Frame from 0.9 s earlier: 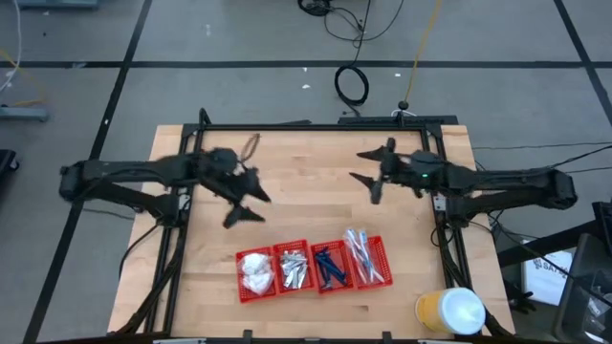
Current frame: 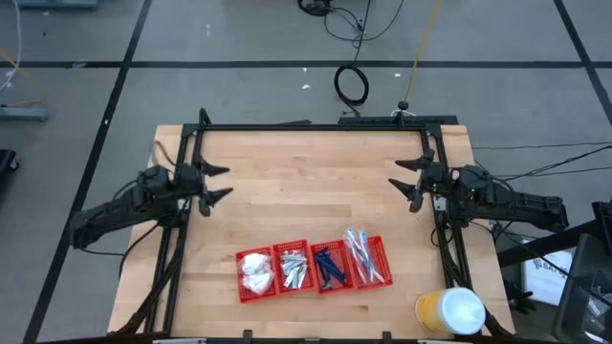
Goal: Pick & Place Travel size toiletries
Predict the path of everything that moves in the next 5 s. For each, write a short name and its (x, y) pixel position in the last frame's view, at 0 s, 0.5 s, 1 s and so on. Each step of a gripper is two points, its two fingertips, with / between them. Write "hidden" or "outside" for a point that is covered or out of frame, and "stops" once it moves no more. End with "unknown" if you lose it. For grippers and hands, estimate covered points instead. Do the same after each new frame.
robot's right gripper: (389, 179)/(394, 163) (386, 185)/(391, 169) (384, 190)/(387, 175) stops

